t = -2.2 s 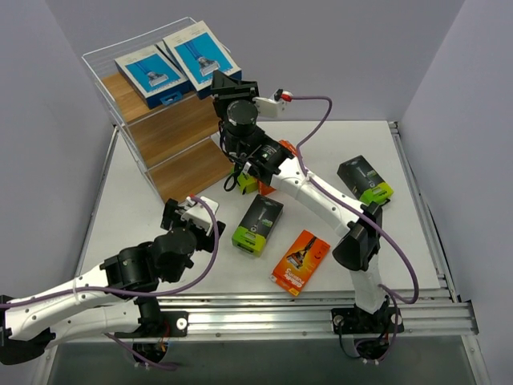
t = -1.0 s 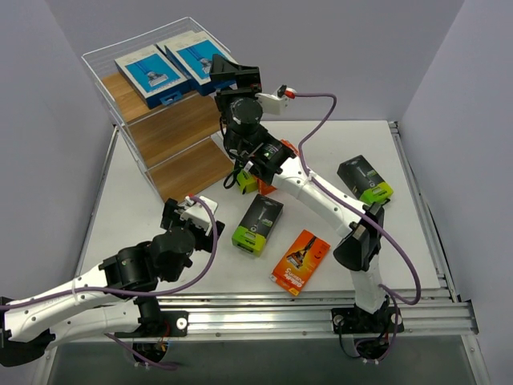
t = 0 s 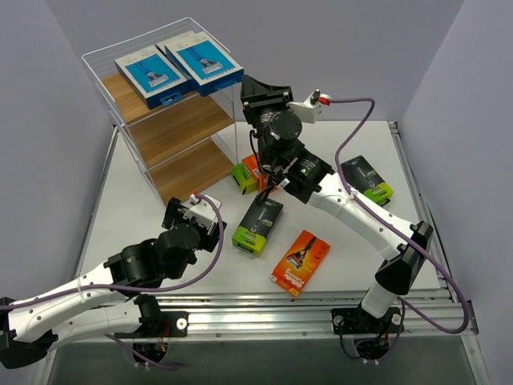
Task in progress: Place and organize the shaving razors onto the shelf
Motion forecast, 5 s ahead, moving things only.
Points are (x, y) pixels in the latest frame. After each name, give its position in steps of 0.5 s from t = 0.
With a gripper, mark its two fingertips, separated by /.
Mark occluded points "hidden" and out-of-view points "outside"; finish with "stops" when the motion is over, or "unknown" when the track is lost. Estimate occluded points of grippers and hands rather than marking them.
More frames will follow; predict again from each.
blue razor box: (204, 63) (204, 63) (202, 61) (197, 56) (194, 52) (193, 51) (192, 50) stops
robot's right gripper: (245, 77)/(247, 84) (234, 81)/(236, 84) (215, 87)/(218, 90) (211, 82)/(212, 83) (209, 77)/(210, 79) (207, 74)/(208, 76) (206, 72)/(207, 74) (203, 71)/(204, 73) (202, 69)/(204, 74) (201, 67)/(207, 80) (205, 70)/(213, 86)

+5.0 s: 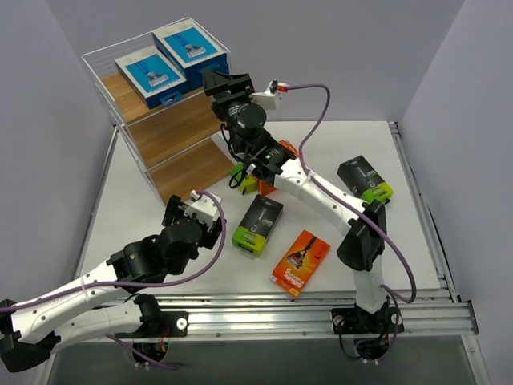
robot's left gripper: (183, 207)/(212, 220) (179, 205)/(208, 218) (175, 204)/(205, 216) (182, 201)/(212, 214) (174, 196)/(205, 206) (168, 198)/(199, 207) (166, 198)/(197, 208) (167, 199)/(198, 208) (172, 199)/(203, 209) (159, 198)/(191, 205) (151, 199)/(184, 204)
robot's right gripper: (205, 70)/(213, 86) (236, 92)/(248, 109) (276, 159)/(297, 173) (285, 185)/(308, 198) (285, 169)/(303, 180) (279, 138)/(295, 150) (270, 150)/(286, 160) (291, 173)/(294, 175) (303, 189)/(310, 193) (254, 226)/(259, 224) (242, 255)/(245, 253)

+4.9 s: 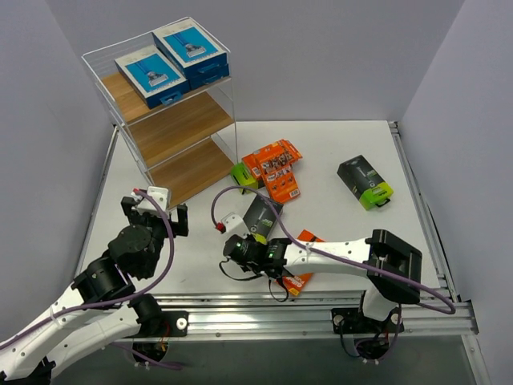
black and green razor box: (257, 225) (258, 224) (260, 222) (262, 220) (262, 223) (257, 235) (256, 248) (254, 256) (254, 259) stops
orange razor pack: (280, 177) (280, 177) (282, 177) (285, 176) (288, 178) stops
robot's left gripper: (150, 199)/(184, 204) (153, 198)/(186, 204) (155, 198)/(187, 205) (157, 198)/(189, 205) (159, 199)/(191, 206) (189, 218)/(216, 217) (208, 256)/(227, 246) (223, 252)/(234, 237) (233, 261)/(242, 244) (239, 262)/(247, 246) (239, 260)/(245, 249)
robot's right gripper: (242, 255)/(245, 252) (240, 253)/(244, 249) (239, 252)/(246, 246) (246, 243)/(248, 242) (245, 242)/(246, 241) (236, 249)/(238, 248) (241, 254)/(243, 252) (238, 264)/(240, 263) (238, 267)/(240, 266) (239, 272)/(241, 270) (240, 275)/(242, 274)

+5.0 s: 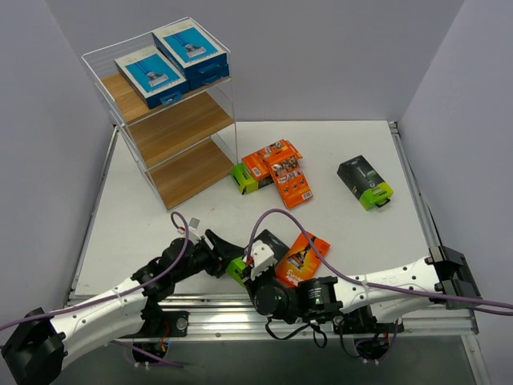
black and green razor box: (257, 259) (253, 262) (238, 246) (222, 229) (212, 213) (206, 197) (205, 190) (206, 191) (206, 196) (206, 196) (203, 192)
robot's left gripper: (239, 260)/(245, 249) (235, 260)/(242, 251) (223, 255)/(231, 246) (201, 231)/(210, 224) (188, 222)/(193, 216) (187, 208)/(190, 203) (187, 204)/(189, 200) (188, 205)/(188, 200) stops
robot's right gripper: (240, 275)/(242, 274) (243, 278)/(245, 276) (237, 282)/(252, 272) (230, 274)/(252, 265) (234, 251)/(251, 250) (220, 247)/(230, 253) (204, 238)/(217, 245) (190, 242)/(208, 244) (192, 238)/(211, 237) (194, 223)/(213, 224) (195, 217)/(213, 219)

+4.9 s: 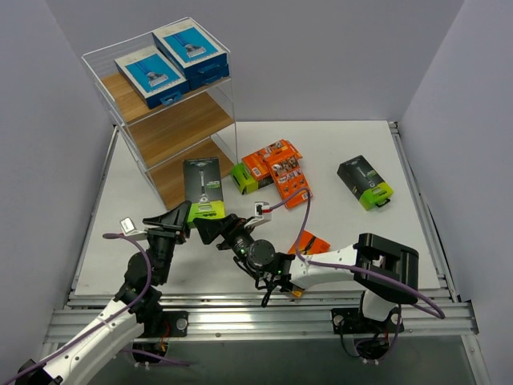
black and green razor box: (204, 192) (198, 189) (196, 190) (192, 191) (199, 198) (207, 197) (223, 143) (221, 142) (218, 143) (214, 139) (207, 124)
robot's left gripper: (191, 208)/(188, 201) (190, 208)/(187, 201) (191, 209)/(188, 203) (188, 211)/(187, 205) (179, 211)/(185, 203) (160, 211)/(177, 204) (116, 194)/(149, 189) (107, 208)/(141, 202) (109, 209)/(142, 204) (113, 209)/(140, 205) (125, 207)/(129, 207)
robot's right gripper: (195, 218)/(213, 220) (197, 207)/(214, 210) (200, 200)/(212, 204) (200, 200)/(209, 205) (212, 197)/(220, 202) (220, 197)/(228, 202) (240, 148)/(243, 154) (239, 123)/(240, 130) (237, 143)/(240, 150) (231, 136)/(234, 144) (224, 121)/(227, 129)

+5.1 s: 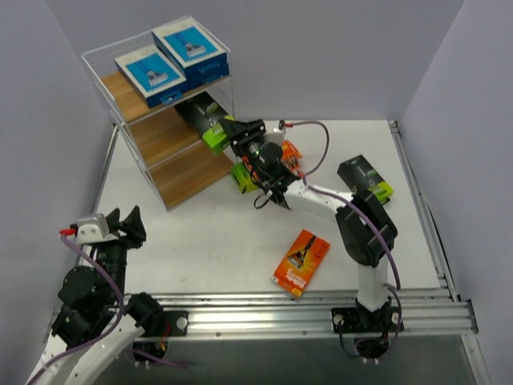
robot's left gripper: (118, 208)/(137, 206) (110, 211)/(142, 206) (111, 211)/(143, 207) (111, 211)/(143, 207) (111, 210)/(144, 206) (113, 210)/(145, 207) (115, 210)/(147, 207) (117, 209)/(149, 206) stops
robot's right gripper: (222, 120)/(225, 129) (217, 114)/(221, 124) (218, 109)/(227, 128) (219, 107)/(231, 127) (217, 112)/(231, 132) (214, 112)/(229, 133) (210, 112)/(224, 133) (212, 114)/(226, 136) (219, 116)/(232, 137) (231, 117)/(243, 137) (228, 130)/(234, 140)

